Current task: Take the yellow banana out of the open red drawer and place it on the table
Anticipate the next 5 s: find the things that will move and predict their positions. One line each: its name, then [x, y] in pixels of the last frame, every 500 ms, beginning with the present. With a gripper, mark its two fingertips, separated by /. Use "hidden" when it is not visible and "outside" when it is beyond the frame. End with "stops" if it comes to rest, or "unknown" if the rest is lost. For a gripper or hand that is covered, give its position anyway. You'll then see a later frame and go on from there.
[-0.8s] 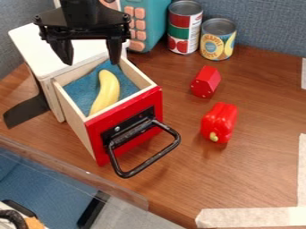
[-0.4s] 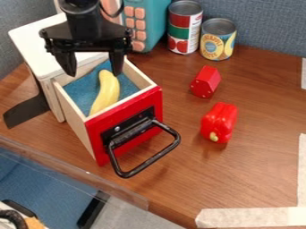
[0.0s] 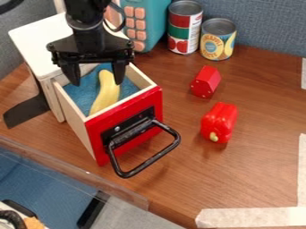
yellow banana: [106, 96] [105, 96] [104, 97] [103, 97] [92, 92] [113, 107] [171, 136] [204, 164] [222, 185] [218, 183] [216, 183]
black robot gripper: [76, 86]/[119, 84] [81, 90]/[118, 87] [85, 94]/[118, 91] [90, 99]/[117, 94] [81, 90]/[111, 85] [102, 99]/[135, 96] [160, 128]/[193, 130] [194, 156]/[225, 160] [214, 176]/[244, 183] [195, 163]/[237, 169] [183, 155]/[232, 162]

